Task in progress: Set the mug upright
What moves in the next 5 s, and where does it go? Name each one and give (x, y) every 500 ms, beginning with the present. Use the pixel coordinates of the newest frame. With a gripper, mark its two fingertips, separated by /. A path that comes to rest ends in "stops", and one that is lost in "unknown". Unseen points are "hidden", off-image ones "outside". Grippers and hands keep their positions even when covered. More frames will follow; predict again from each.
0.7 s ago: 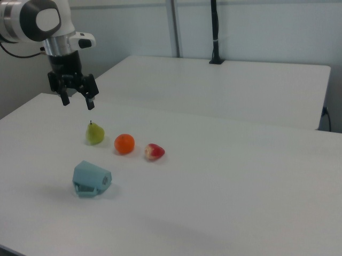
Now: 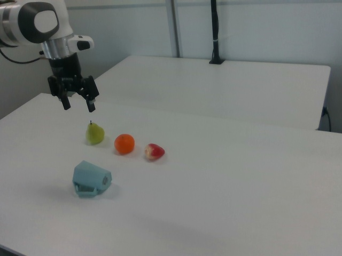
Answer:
light blue mug: (92, 179) (92, 179) (92, 179) (92, 179) (92, 180) (89, 174) (82, 163) (77, 159) (73, 159) stops
black robot gripper: (67, 109)/(92, 111) (61, 129)/(80, 125) (57, 148)/(72, 138) (69, 159)/(79, 152) (80, 170)/(87, 166) (85, 170)/(89, 167) (83, 159)/(88, 157) (81, 156)/(85, 155) (78, 156)/(83, 156) (75, 152)/(87, 152) (71, 146)/(92, 147)

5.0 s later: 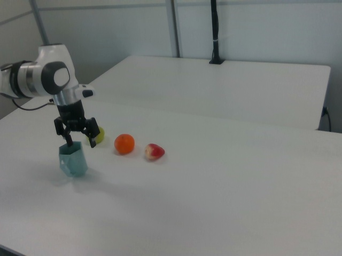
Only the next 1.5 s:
black robot gripper: (71, 145)/(93, 147) (72, 133)/(95, 136) (73, 121)/(96, 125) (74, 111)/(97, 116)

